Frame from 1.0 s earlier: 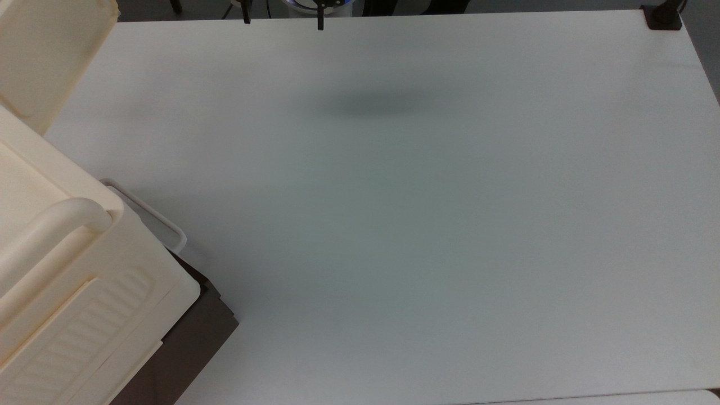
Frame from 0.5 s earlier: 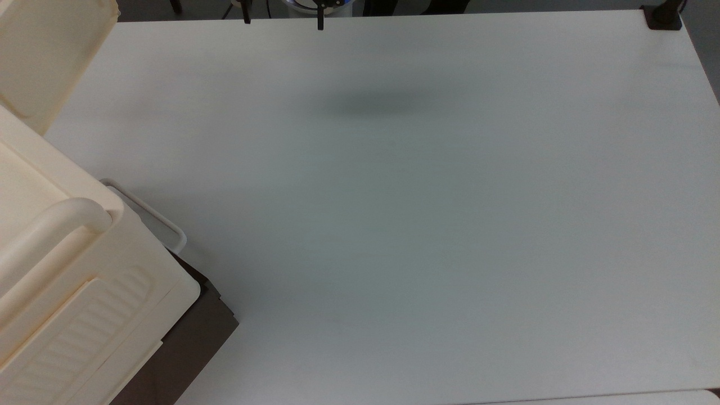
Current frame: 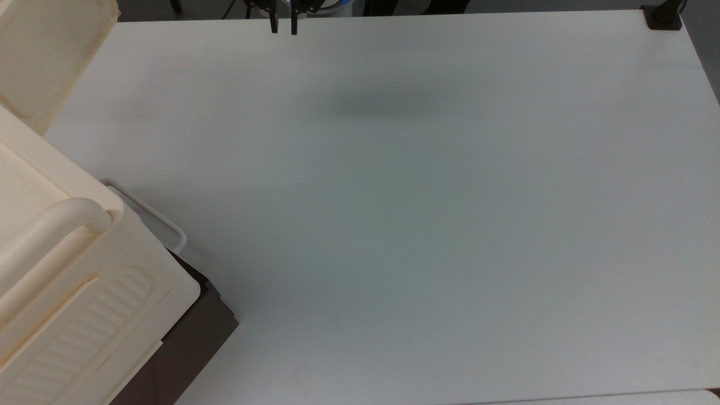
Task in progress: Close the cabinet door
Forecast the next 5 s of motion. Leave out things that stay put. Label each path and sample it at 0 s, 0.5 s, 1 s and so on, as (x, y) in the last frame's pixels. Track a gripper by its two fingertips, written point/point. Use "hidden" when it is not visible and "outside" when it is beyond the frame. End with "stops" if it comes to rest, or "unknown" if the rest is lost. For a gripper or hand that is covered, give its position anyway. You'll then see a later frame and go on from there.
cream cabinet door: (47, 47) (47, 47) (47, 47) (47, 47) (47, 47) (47, 47) (79, 65) (102, 113) (88, 165) (77, 176) (76, 177)
gripper: (275, 29)/(297, 31) (263, 7)/(264, 7) outside outside outside outside outside (46, 59)/(47, 60) (30, 93)/(30, 93) (18, 125)/(19, 125) (17, 127)/(18, 127)

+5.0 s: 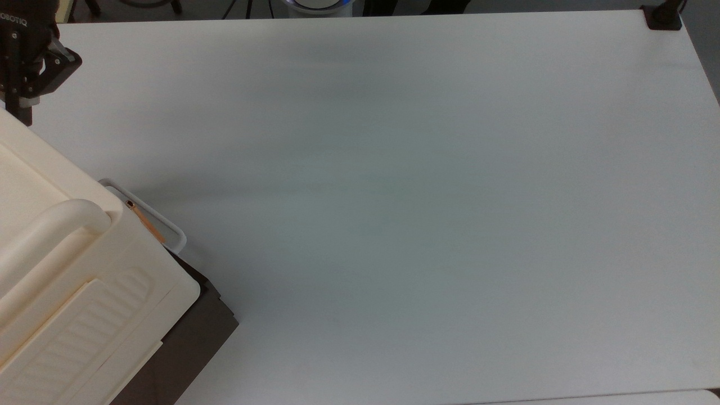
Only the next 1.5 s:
gripper: (17, 127)/(18, 127) (168, 132)/(169, 132) (274, 59)/(277, 59) (244, 34)/(295, 33)

